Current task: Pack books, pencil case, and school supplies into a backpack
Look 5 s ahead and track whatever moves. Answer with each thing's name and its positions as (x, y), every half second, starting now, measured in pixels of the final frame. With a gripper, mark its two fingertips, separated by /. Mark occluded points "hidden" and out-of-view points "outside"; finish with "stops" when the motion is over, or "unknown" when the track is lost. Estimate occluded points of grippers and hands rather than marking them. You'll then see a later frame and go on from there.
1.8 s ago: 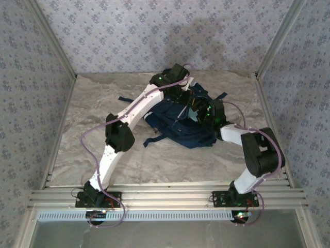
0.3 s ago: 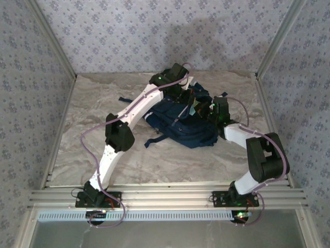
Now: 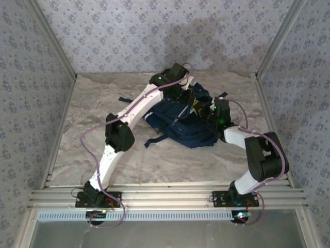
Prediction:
navy blue backpack: (180, 113) (180, 113) (180, 113) (185, 114) (186, 114) (186, 114) (186, 113) (187, 112) (186, 111) (187, 108) (188, 106)
light teal book: (192, 110) (193, 109) hidden (196, 117) (197, 115) hidden hidden hidden hidden hidden hidden
left gripper: (192, 100)/(190, 102) (192, 100)/(190, 102) (192, 100)/(190, 102) (196, 102)/(193, 104) (199, 104)/(195, 105) (198, 106)/(191, 107) (182, 109)/(170, 112) (166, 111)/(156, 117) (165, 113)/(157, 118) (164, 107)/(158, 112) (164, 105)/(157, 110)
right gripper: (194, 109)/(197, 102) (195, 109)/(199, 103) (190, 112)/(194, 101) (194, 110)/(197, 100) (199, 110)/(201, 102) (197, 117)/(199, 110) (180, 129)/(184, 121) (166, 132)/(169, 125) (164, 129)/(167, 123) (178, 132)/(180, 127) (195, 132)/(196, 127)

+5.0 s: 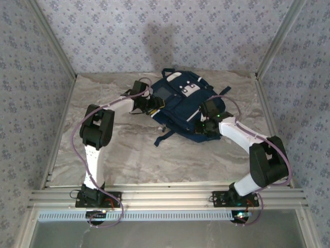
navy blue backpack: (188, 106) (180, 107) (175, 108) (173, 108) (174, 108) (172, 108) (167, 108) (159, 107) (157, 107) (159, 106) (161, 106)
left gripper: (164, 105)/(157, 110) (153, 102)/(145, 109) (156, 109)/(150, 115) (158, 114)/(154, 119) (158, 116)/(157, 119) (154, 113)/(152, 117) (150, 104)/(142, 111) (142, 102)/(130, 111) (142, 110)/(132, 121) (145, 116)/(136, 127) (146, 118)/(136, 127)
right gripper: (195, 132)/(196, 127) (178, 131)/(179, 125) (167, 128)/(167, 123) (162, 128)/(162, 123) (170, 129)/(169, 124) (187, 128)/(185, 124) (178, 129)/(177, 124) (158, 130)/(157, 124) (149, 128)/(148, 123) (150, 129)/(148, 123) (159, 127)/(157, 122)

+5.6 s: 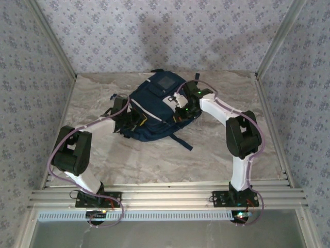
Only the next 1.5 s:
left gripper: (146, 118)/(136, 127) (145, 103)/(134, 112) (88, 116)/(106, 115) (82, 123)/(107, 119)
right gripper: (176, 122)/(174, 117) (193, 120)/(193, 111) (221, 133)/(223, 123) (218, 129)/(219, 120)

